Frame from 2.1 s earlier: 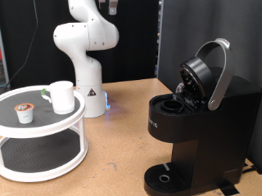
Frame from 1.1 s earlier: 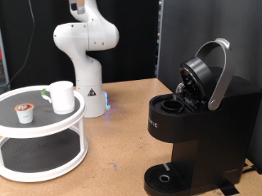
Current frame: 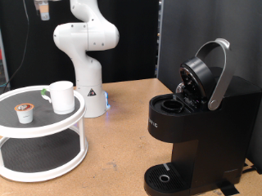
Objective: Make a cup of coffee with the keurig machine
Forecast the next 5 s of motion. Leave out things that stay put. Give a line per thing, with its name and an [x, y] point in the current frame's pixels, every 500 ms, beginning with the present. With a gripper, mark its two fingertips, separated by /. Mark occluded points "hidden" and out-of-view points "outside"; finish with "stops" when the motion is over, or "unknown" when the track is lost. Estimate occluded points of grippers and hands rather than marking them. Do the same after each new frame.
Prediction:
gripper: [56, 18]/[51, 13] [37, 22]/[35, 19] [25, 34]/[24, 28] [21, 39]/[20, 32] [24, 44]/[20, 38] [27, 68]/[22, 61] [25, 81]/[22, 73] [25, 96]/[21, 86] [26, 108]/[23, 97] [28, 114]/[24, 103] [28, 114]/[25, 106]

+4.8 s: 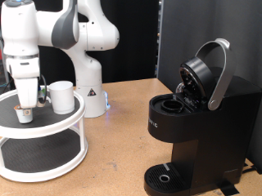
white coffee pod with orange-rimmed top: [24, 113] [25, 107] [24, 81] [38, 77] [58, 73] [76, 69] [93, 67] [108, 66] [123, 63] [137, 69] [142, 71]
gripper: [28, 115]/[24, 104] [27, 113]/[25, 106] [27, 99]/[26, 93] [25, 77]/[23, 72] [41, 75]/[40, 71] [65, 69]/[65, 65] [79, 67]/[79, 63] [103, 63]/[101, 60] [112, 60]/[108, 58] [133, 62]/[126, 59] [140, 68]/[134, 64]

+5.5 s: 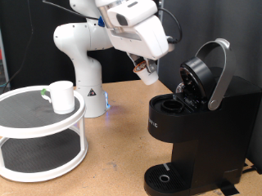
white coffee pod with orange-rimmed top: [147, 73] [158, 79] [167, 86] [169, 90] [169, 94] [169, 97] [170, 100] [172, 105] stops
gripper: [145, 68]/[137, 65] [154, 72]/[144, 69] [166, 79]/[156, 75] [173, 86]/[162, 81] [174, 89]/[163, 84] [174, 94]/[163, 89] [174, 99]/[164, 93] [175, 101]/[165, 95] [178, 107]/[163, 98] [181, 103]/[163, 92] [171, 86]/[152, 78]

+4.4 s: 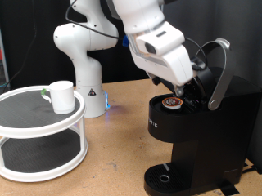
gripper: [181, 106]/[163, 95] [171, 87]/[153, 79] [168, 79]/[151, 72] [154, 55]/[143, 48] [155, 50]/[142, 44] [177, 46]/[162, 41] [198, 41]/[181, 37] [216, 34]/[197, 30] [224, 28]/[215, 27] [227, 31]/[227, 31] [229, 42]/[229, 42]

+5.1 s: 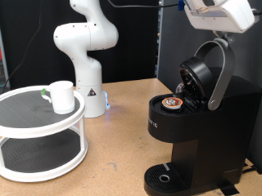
black Keurig lid with silver handle: [205, 75] [199, 75] [191, 80] [188, 82] [186, 85] [184, 89] [183, 94] [183, 95] [183, 97] stops
gripper: [229, 43]/[229, 43] [224, 41]/[224, 41] [206, 42]/[206, 42] [190, 54]/[190, 54] [185, 57]/[185, 57] [176, 59]/[176, 59] [161, 67]/[161, 67] [151, 73]/[151, 73] [148, 83]/[148, 83] [147, 101]/[147, 101] [148, 101]/[148, 101]

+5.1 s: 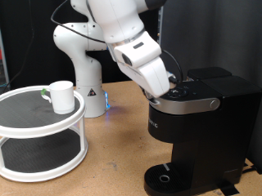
gripper: [148, 101]/[148, 101] [149, 89]/[149, 89] [151, 75]/[151, 75] [141, 73]/[141, 73] [137, 62]/[137, 62] [135, 66]/[135, 66] [118, 58]/[118, 58] [114, 57]/[114, 57] [92, 46]/[92, 46] [90, 48]/[90, 48] [77, 43]/[77, 43]

